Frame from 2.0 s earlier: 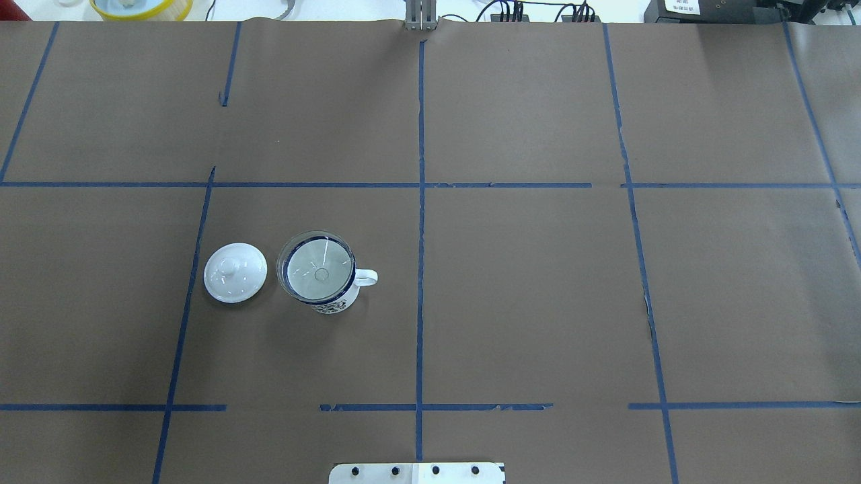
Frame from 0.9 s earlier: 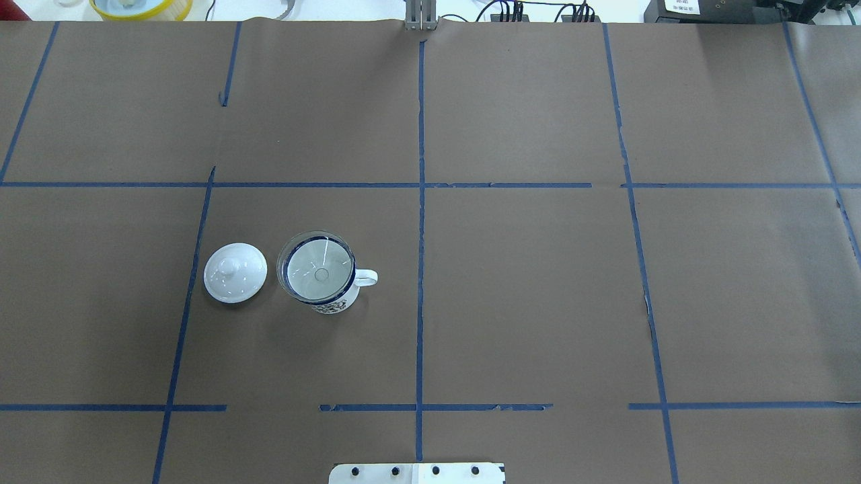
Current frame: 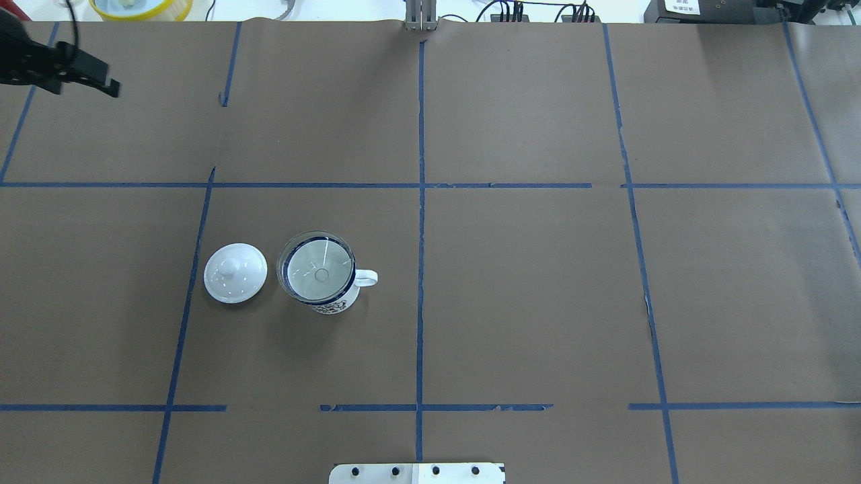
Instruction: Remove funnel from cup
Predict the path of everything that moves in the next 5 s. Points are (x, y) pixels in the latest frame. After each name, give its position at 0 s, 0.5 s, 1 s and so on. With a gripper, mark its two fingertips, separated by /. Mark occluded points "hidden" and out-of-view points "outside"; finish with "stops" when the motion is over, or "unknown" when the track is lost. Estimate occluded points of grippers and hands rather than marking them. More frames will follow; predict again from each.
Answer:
clear glass funnel: (318, 268) (318, 268) (318, 268) (318, 268) (317, 268) (314, 270) (305, 247) (285, 164) (302, 102) (298, 94) (284, 110)
robot's left gripper: (60, 87)/(114, 91) (261, 172)/(314, 157) (332, 248)/(387, 232) (332, 271)/(385, 257) (333, 274)/(377, 263) (347, 271)/(353, 270) (340, 234)/(342, 233) (313, 138)/(316, 136) (321, 49)/(322, 46) (290, 56)/(290, 54) (280, 83)/(280, 81)

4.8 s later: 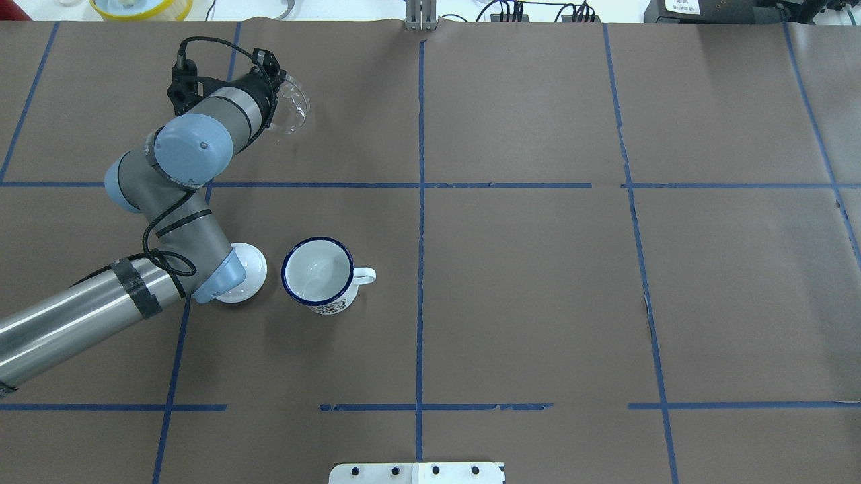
robot's left gripper: (280, 74)/(281, 72) (281, 89)/(281, 87) (278, 102)/(286, 69) (271, 110)/(297, 72) (251, 129)/(300, 109) (199, 173)/(257, 174) (171, 237)/(225, 237) (188, 248)/(239, 243) (202, 257)/(254, 252) (203, 262)/(255, 258) (208, 264)/(252, 261)

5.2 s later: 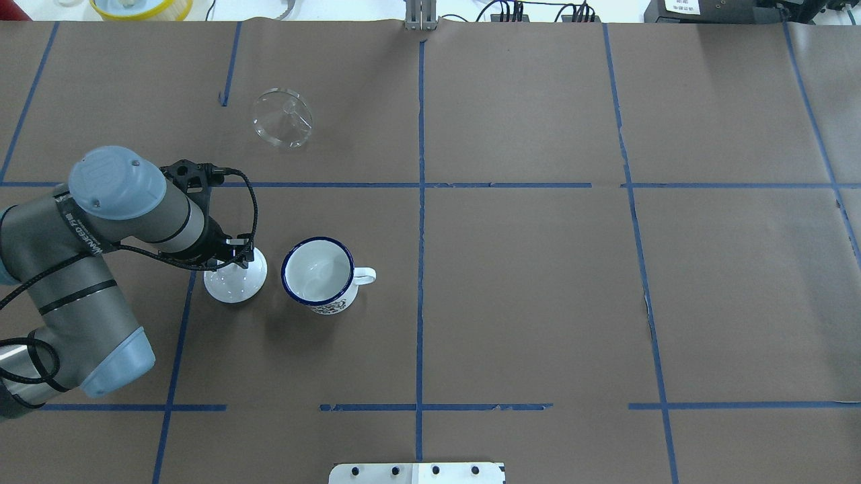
white lid with knob: (235, 273) (235, 273) (234, 270) (233, 265) (241, 236) (276, 250) (308, 270) (313, 273) stops
robot's left gripper: (215, 265)/(246, 263) (217, 266)/(241, 264) (220, 264)/(239, 262) (203, 245)/(225, 243) (218, 225)/(242, 221) (278, 250)/(301, 245) (296, 265)/(319, 259) stops

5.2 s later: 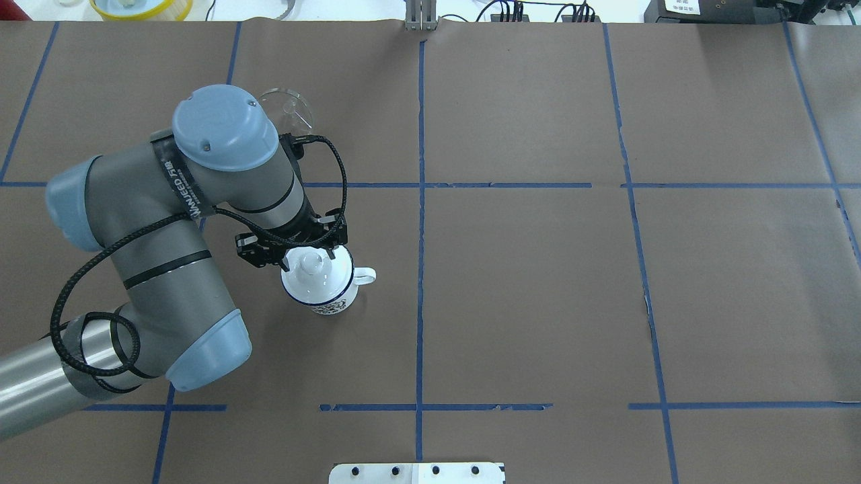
robot's left gripper: (295, 264)/(325, 256) (226, 206)/(287, 200) outside/(54, 131) outside outside outside stops

